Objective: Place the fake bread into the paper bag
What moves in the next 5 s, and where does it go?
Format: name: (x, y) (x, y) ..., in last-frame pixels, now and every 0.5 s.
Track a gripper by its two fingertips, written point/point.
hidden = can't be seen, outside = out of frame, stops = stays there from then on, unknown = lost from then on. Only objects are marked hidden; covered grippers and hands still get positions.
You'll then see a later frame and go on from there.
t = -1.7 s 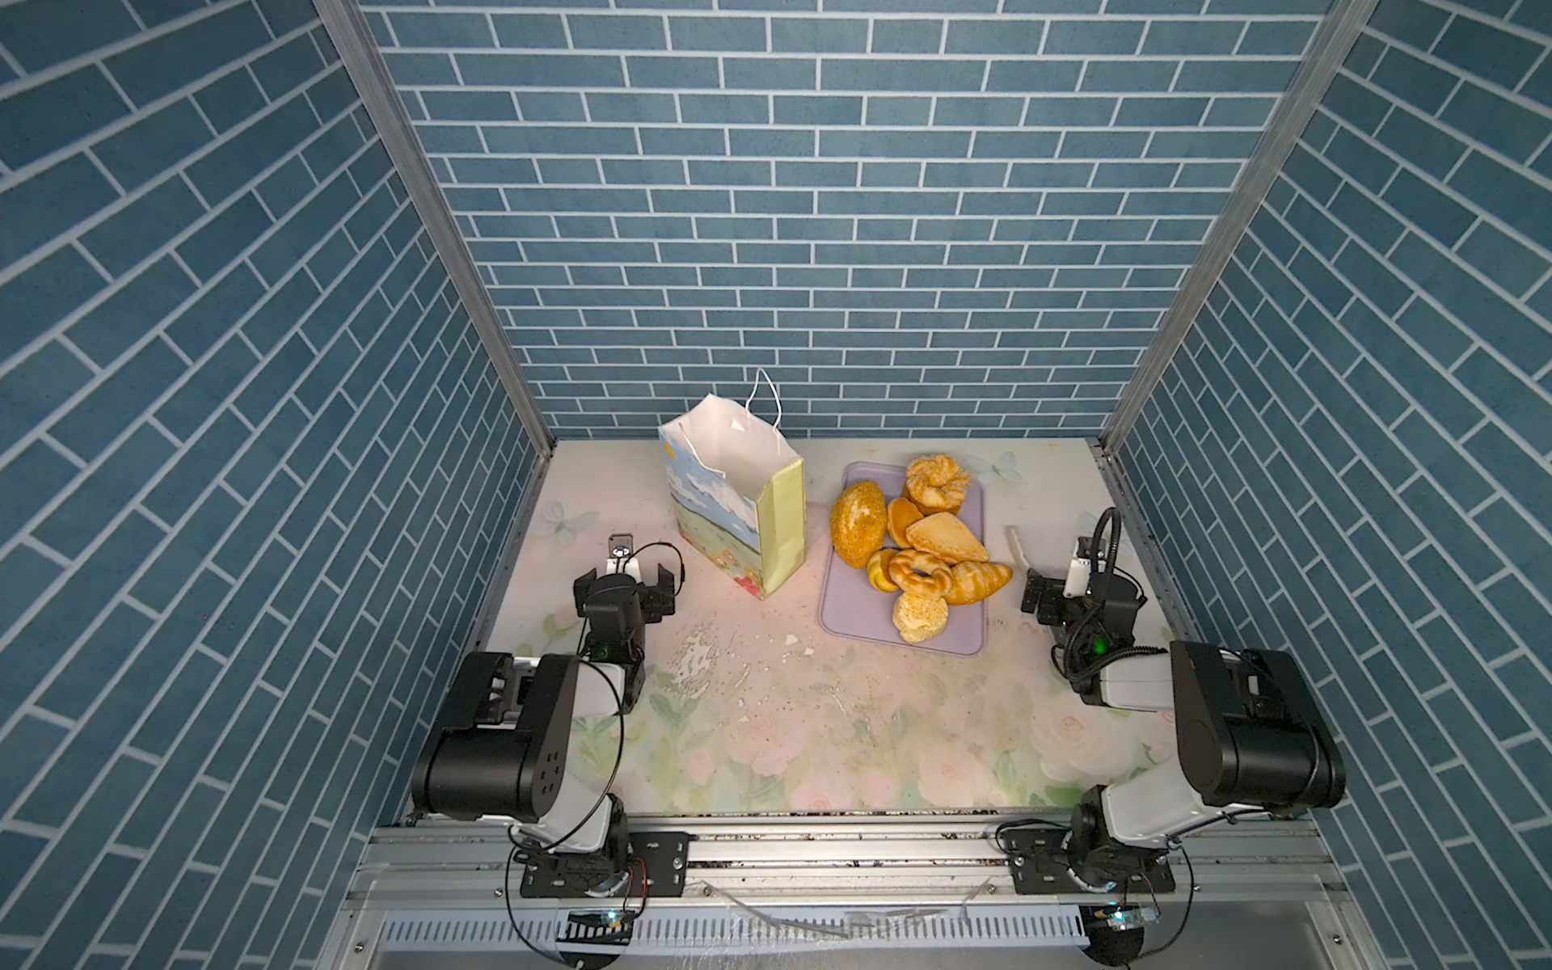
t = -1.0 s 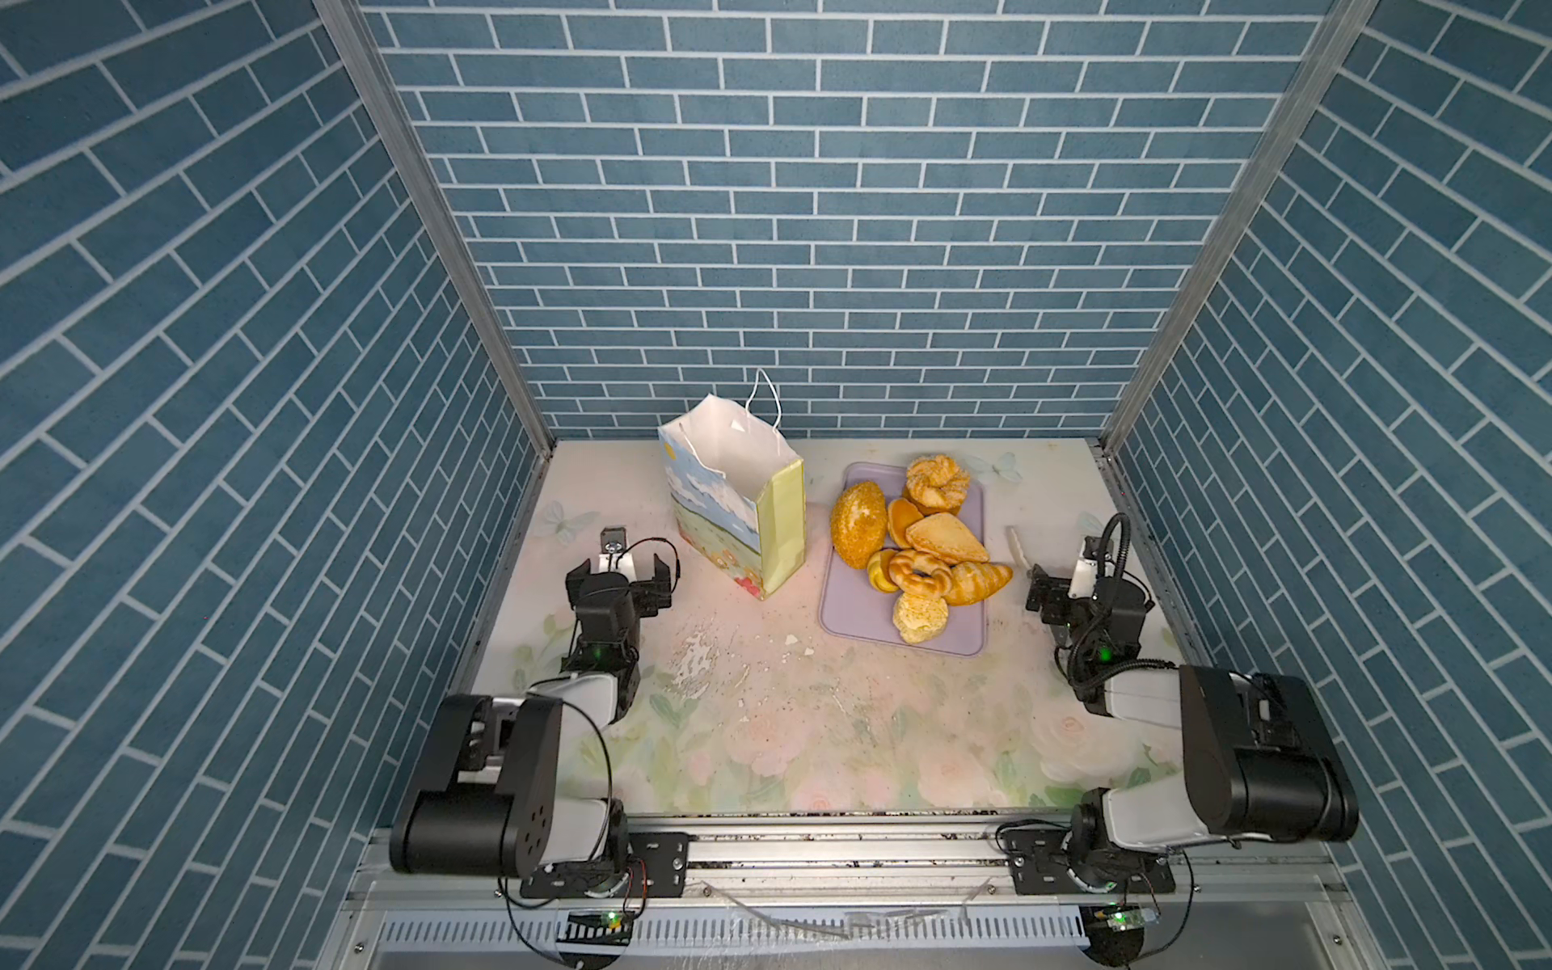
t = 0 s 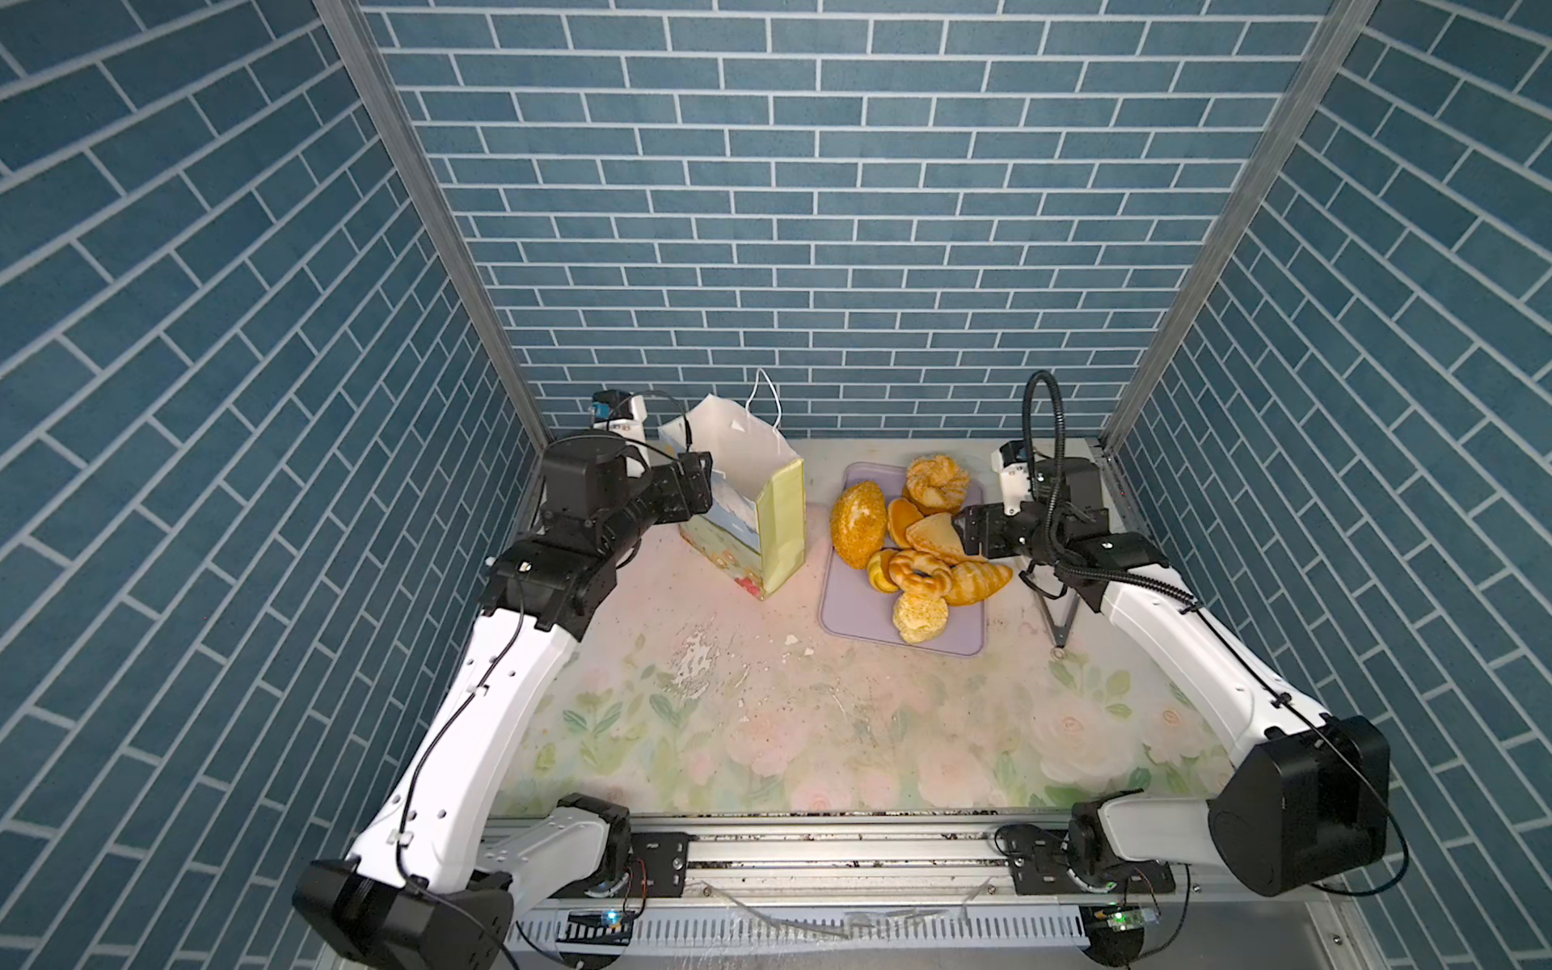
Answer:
paper bag: (735, 492) (735, 492) (737, 495) (733, 531) (698, 535) (677, 536) (677, 536) (677, 536) (681, 533) (728, 543) (744, 541)
robot's left gripper: (650, 464)/(707, 457) (697, 451)/(718, 446) (702, 463)/(703, 462) (678, 461)/(679, 461) (637, 482)/(680, 480) (574, 489)/(626, 485) (596, 486)/(629, 480) (597, 482)/(620, 478) (625, 471)/(625, 471) (669, 480)/(669, 480) (680, 488)/(681, 488)
robot's right gripper: (954, 519)/(1000, 514) (930, 534)/(975, 529) (934, 536)/(979, 531) (939, 537)/(984, 533) (936, 534)/(981, 531) (890, 524)/(930, 516) (723, 510)/(754, 490) (687, 484)/(702, 474) (708, 473)/(709, 472) (748, 484)/(749, 484) (782, 477)/(783, 477)

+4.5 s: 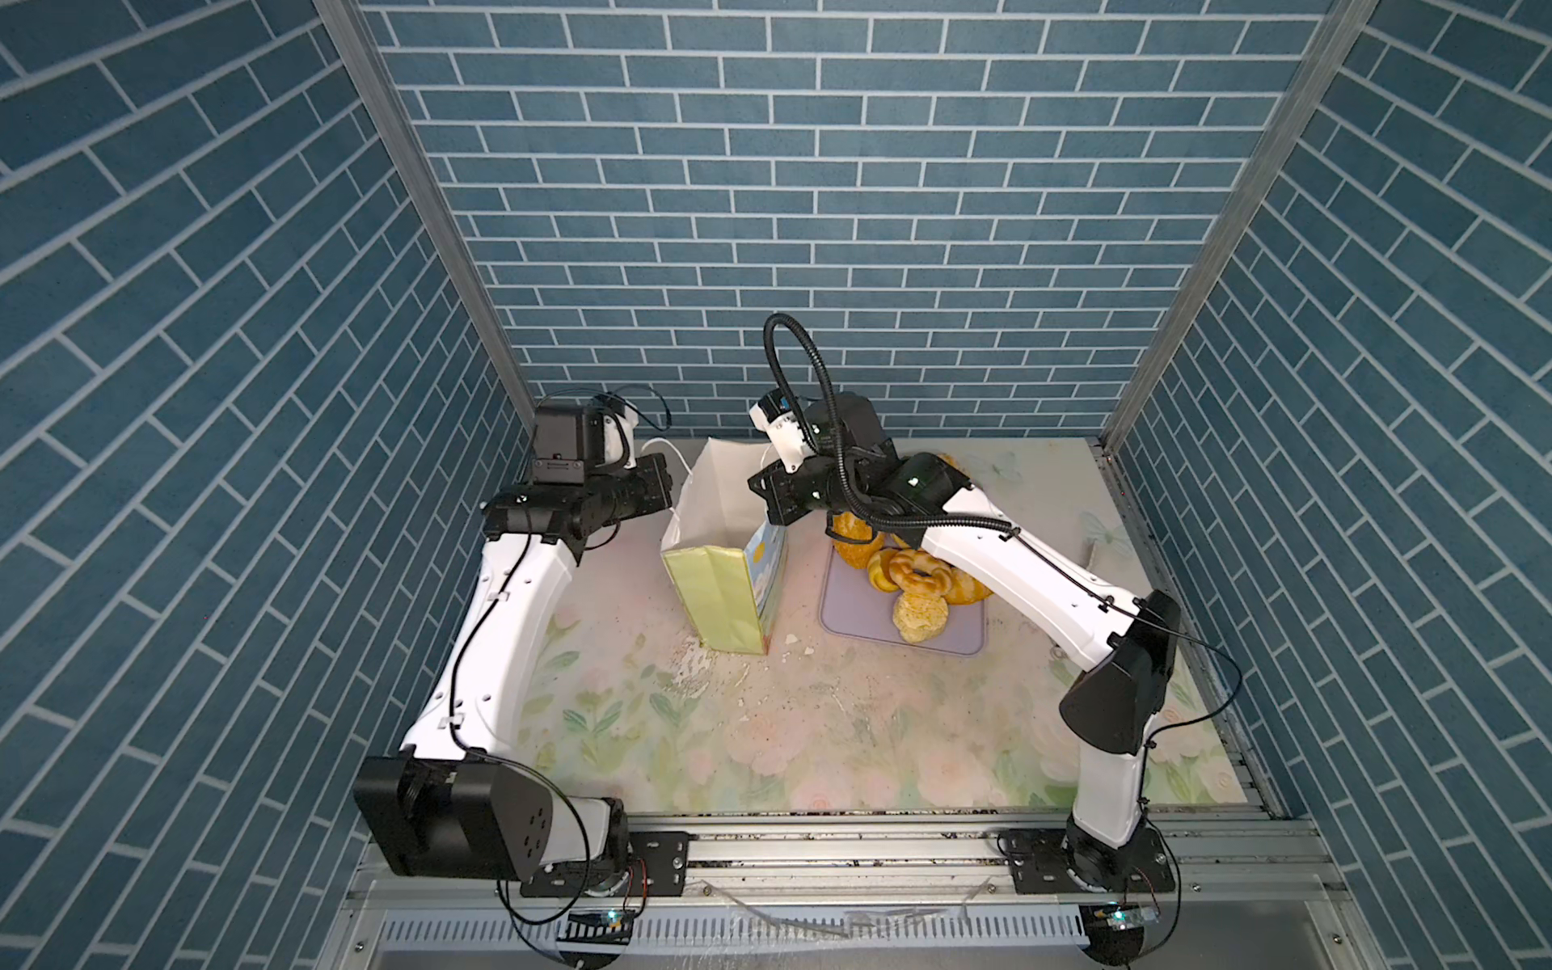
robot's left gripper: (669, 480)/(669, 480) (680, 488)/(681, 488) (679, 497)/(685, 495) (664, 504)/(687, 496) (650, 498)/(686, 488) (648, 501)/(687, 493) stops
robot's right gripper: (748, 484)/(749, 484) (782, 477)/(783, 477) (788, 476)/(797, 472) (796, 473)/(834, 459) (864, 458)/(911, 444) (1002, 526)/(1050, 527) (1031, 616)/(1079, 625) (1039, 631)/(1086, 643) (1036, 632)/(1077, 644) (1033, 613)/(1070, 623) (1033, 612)/(1070, 621)

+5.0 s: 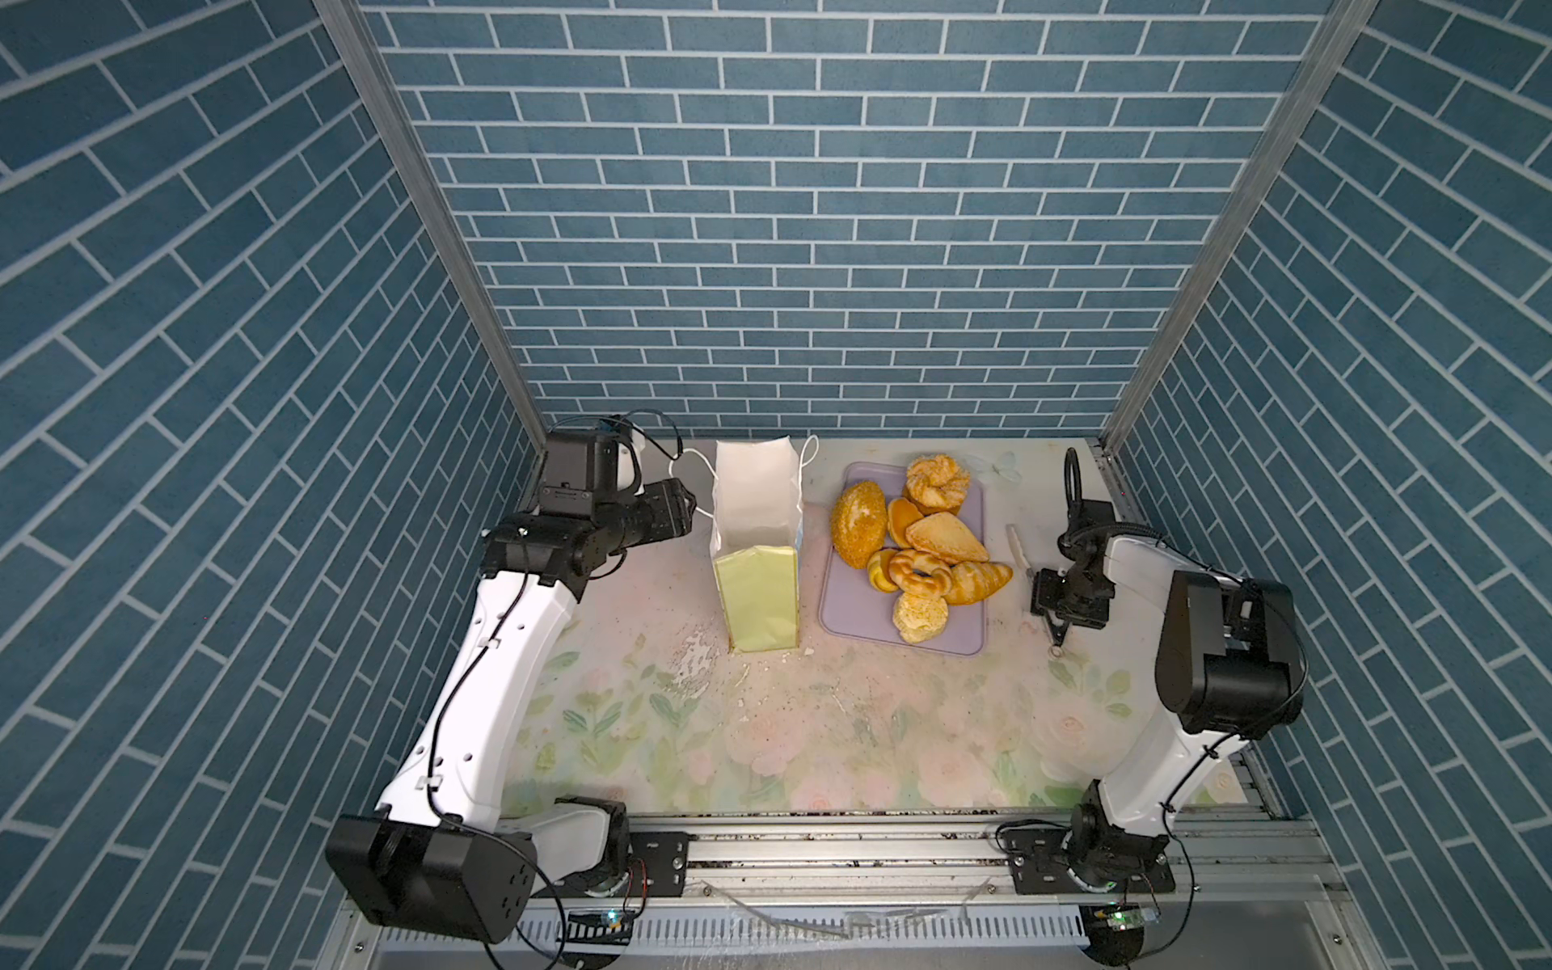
white-tipped tongs: (1052, 582) (1050, 580) (1065, 575) (1072, 566) (1035, 538) (975, 571) (943, 584) (938, 582) (951, 573) (955, 550) (943, 468)
twisted flat pastry: (919, 572) (919, 572) (919, 572) (919, 572) (919, 572) (919, 572) (915, 569) (912, 565) (921, 554) (922, 529) (902, 427)
robot's right gripper: (1033, 612)/(1070, 621) (1035, 612)/(1066, 619) (1058, 592)/(1088, 598) (1068, 585)/(1100, 592) (1041, 560)/(1072, 563) (967, 595)/(992, 588) (954, 595)/(975, 585) (957, 604)/(972, 595) (964, 596)/(977, 588) (967, 572)/(981, 565) (958, 492)/(973, 485)

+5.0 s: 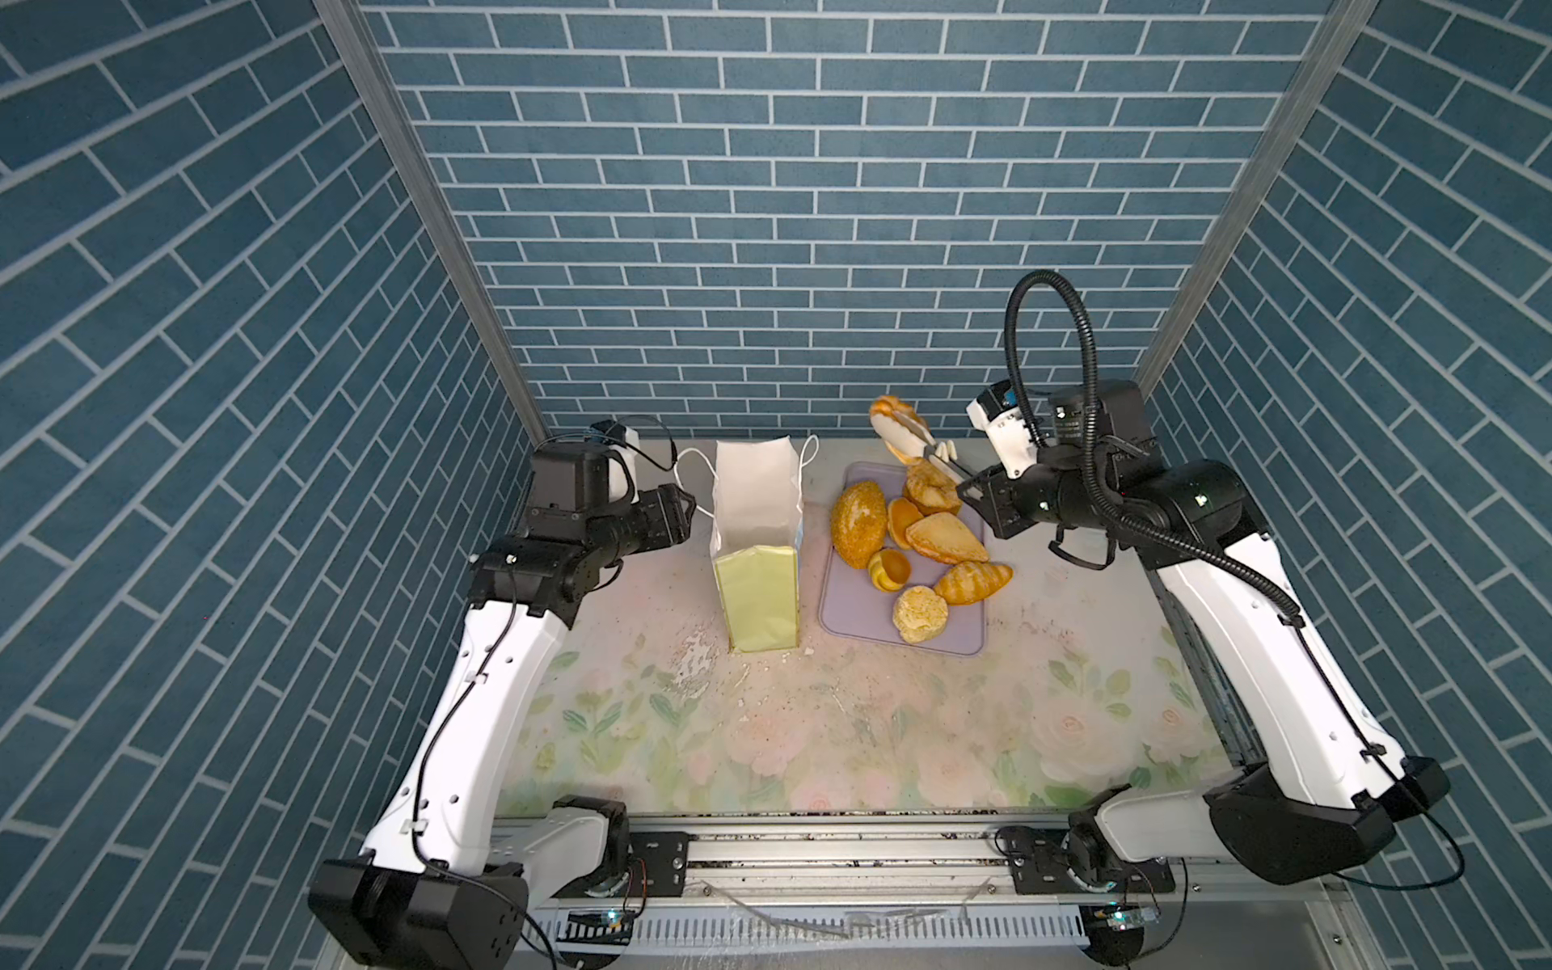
white-tipped tongs: (943, 468) (840, 428) (804, 474) (798, 485) (814, 453) (912, 424) (965, 546) (946, 597) stops
twisted flat pastry: (902, 427) (781, 386) (747, 450) (752, 458) hidden hidden hidden hidden hidden hidden hidden
robot's right gripper: (959, 492)/(973, 485) (859, 440)/(871, 430) (817, 501)/(828, 491) (821, 512)/(833, 502) (820, 488)/(837, 474) (929, 461)/(951, 447) (975, 564)/(999, 552) (961, 616)/(986, 603) (955, 632)/(981, 618) (958, 637)/(979, 626) (966, 626)/(985, 617)

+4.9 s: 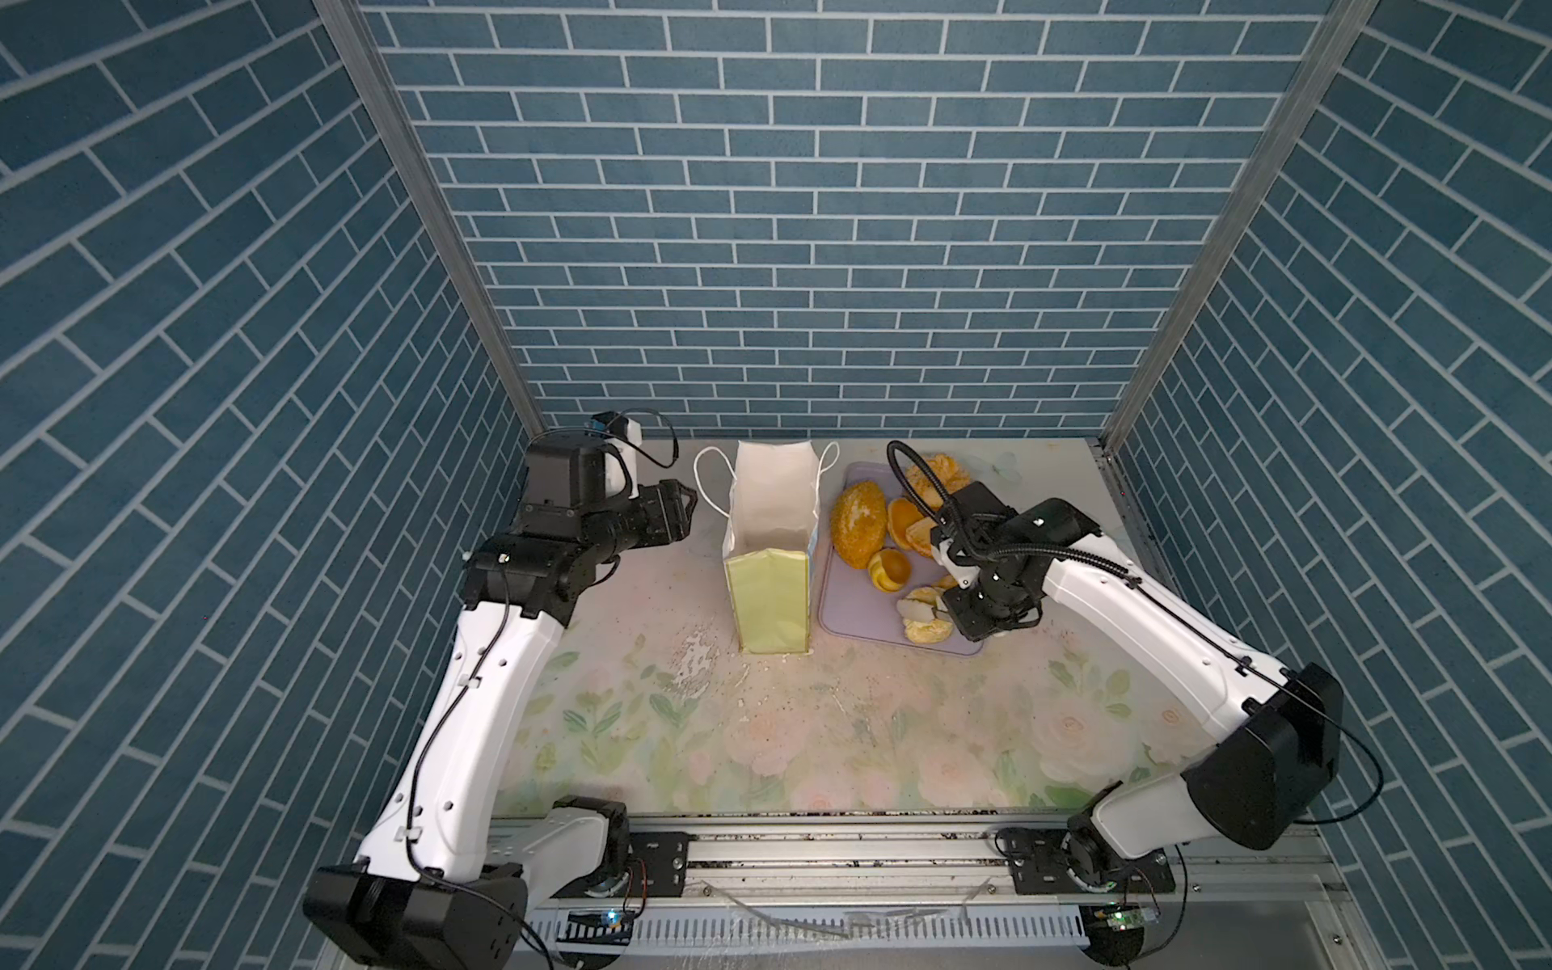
white-tipped tongs: (948, 611) (967, 584) (970, 483) (845, 466) (823, 499) (826, 505) (852, 467) (903, 478) (962, 530) (1021, 582) (999, 584)
pale round bun: (926, 614) (938, 579) (924, 451) (780, 443) (770, 488) (770, 526) (761, 537) stops
robot's right gripper: (963, 629)/(982, 619) (983, 617)/(1001, 609) (991, 515)/(1010, 507) (866, 471)/(880, 457) (847, 531)/(858, 518) (851, 535)/(873, 513) (867, 496)/(892, 474) (971, 471)/(1004, 454) (1028, 570)/(1060, 563) (1027, 605)/(1061, 602) (998, 605)/(1026, 605)

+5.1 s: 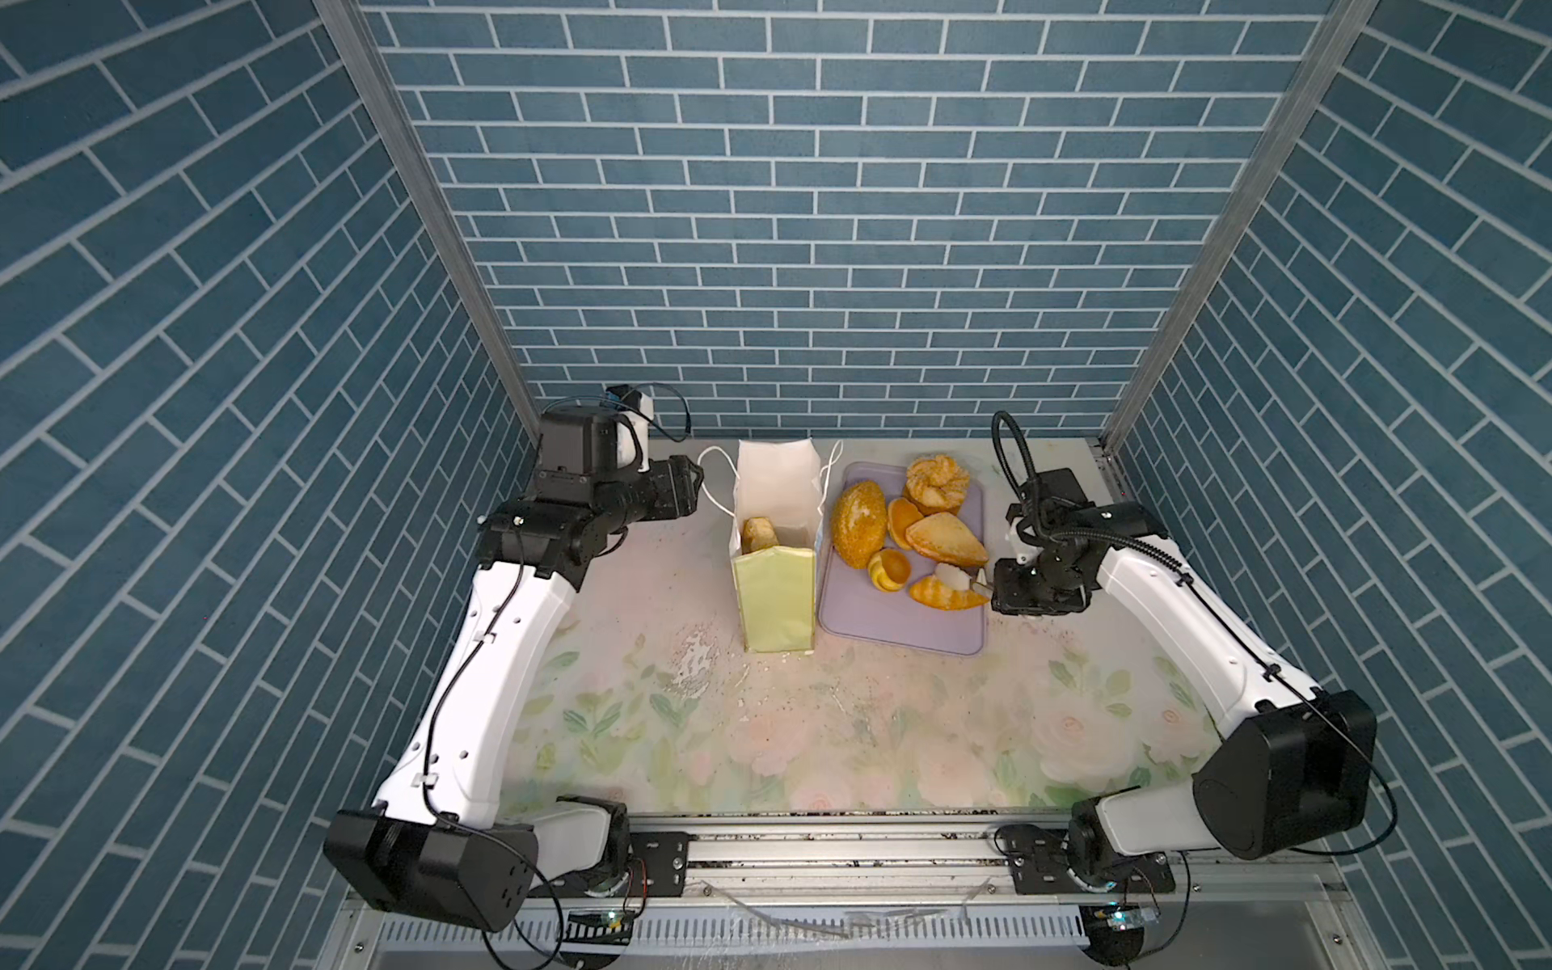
white-tipped tongs: (994, 584) (975, 604) (980, 592) (969, 600) (958, 608) (962, 620) (985, 624) (992, 569) (940, 466) (827, 449) (820, 446)
striped croissant: (948, 592) (924, 606) (926, 611) (926, 611) (926, 611) (932, 618) (954, 620) (949, 549) (891, 429) (776, 415) (769, 410)
robot's left gripper: (658, 477)/(701, 473) (657, 477)/(700, 473) (654, 479)/(698, 475) (653, 478)/(697, 475) (653, 478)/(697, 475) (653, 478)/(697, 475) (652, 478)/(696, 475) (654, 478)/(698, 475) (670, 478)/(714, 478) (685, 475)/(723, 475) (697, 473)/(714, 472)
robot's right gripper: (993, 606)/(1021, 607) (983, 623)/(1010, 624) (995, 610)/(1025, 604) (981, 633)/(1006, 617) (973, 629)/(993, 612) (975, 638)/(989, 623) (1008, 646)/(1022, 631) (1022, 603)/(1040, 590) (966, 490)/(986, 479) (850, 474)/(868, 463) (834, 474)/(852, 466)

